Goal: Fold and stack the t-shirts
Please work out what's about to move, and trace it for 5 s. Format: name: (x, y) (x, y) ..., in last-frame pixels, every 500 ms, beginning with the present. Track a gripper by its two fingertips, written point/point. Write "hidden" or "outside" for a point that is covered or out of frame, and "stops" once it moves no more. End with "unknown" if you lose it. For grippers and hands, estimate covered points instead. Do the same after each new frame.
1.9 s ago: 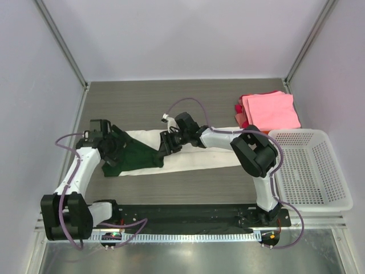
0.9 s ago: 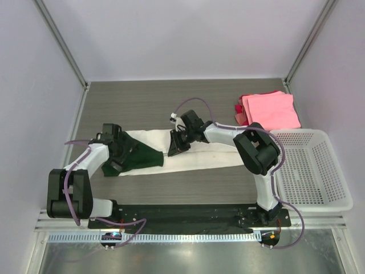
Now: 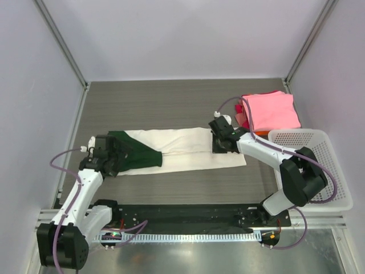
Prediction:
white and green t-shirt: (173, 151) (173, 151) (174, 145) (172, 141) (172, 138) (172, 138) (173, 138) (173, 138) (174, 137) (175, 133) (175, 122)
robot's left gripper: (121, 167)/(131, 150) (125, 175)/(132, 157) (128, 148)/(133, 131) (154, 94)/(160, 80) (143, 96)/(152, 83) (132, 133)/(145, 120) (139, 177)/(151, 167) (147, 197)/(155, 191) (155, 190)/(155, 190) (164, 172)/(164, 172) (156, 137)/(156, 137)
robot's right gripper: (215, 151)/(215, 151) (225, 156)/(225, 156) (214, 162)/(214, 162) (168, 180)/(181, 177) (188, 161)/(199, 161) (189, 182)/(196, 183) (196, 187)/(196, 187) (197, 187)/(197, 187) (198, 188)/(198, 188) (198, 168)/(198, 168) (194, 137)/(194, 137)

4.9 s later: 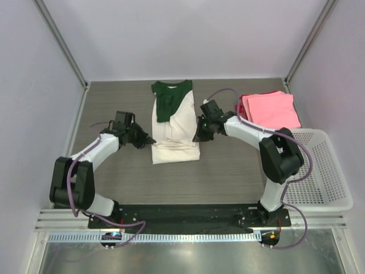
white and green t-shirt: (175, 123) (175, 116) (174, 114) (174, 114) (174, 114) (175, 117) (179, 128) (181, 138) (181, 134) stops
robot's left gripper: (155, 142)/(155, 142) (158, 121)/(158, 121) (148, 127)/(156, 115) (145, 147)/(154, 136) (153, 149)/(157, 144) (155, 147)/(156, 147) (157, 151)/(157, 151) (157, 149)/(157, 149) (157, 125)/(157, 125) (151, 125)/(162, 113) (157, 134)/(167, 124)
robot's right gripper: (195, 140)/(195, 140) (192, 117)/(192, 117) (191, 119)/(201, 123) (195, 141)/(203, 144) (194, 143)/(198, 144) (196, 144)/(196, 144) (203, 149)/(203, 149) (206, 143)/(206, 143) (202, 123)/(202, 123) (200, 120)/(211, 125) (197, 123)/(206, 126)

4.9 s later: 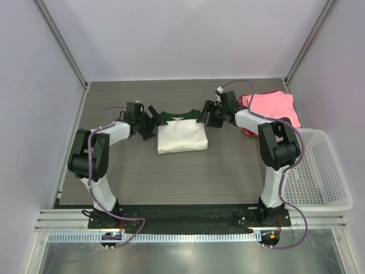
white and green t-shirt: (181, 132) (181, 130) (181, 128) (219, 117) (265, 107) (277, 108) stops
robot's left gripper: (156, 134)/(167, 123) (162, 124)/(169, 118) (167, 120)/(167, 120) (199, 100)/(200, 100) (251, 98)/(252, 98) (265, 94)/(266, 94) (232, 95)/(247, 91) (189, 75)/(207, 69) (139, 146)/(156, 140) (130, 157)/(147, 154) (131, 161)/(148, 158)
robot's right gripper: (197, 122)/(206, 125) (193, 118)/(199, 120) (194, 118)/(195, 118) (231, 87)/(232, 87) (292, 92)/(293, 93) (301, 95)/(301, 95) (290, 84)/(300, 94) (246, 72)/(262, 78) (197, 142)/(214, 138) (202, 157)/(218, 152) (201, 156)/(217, 151)

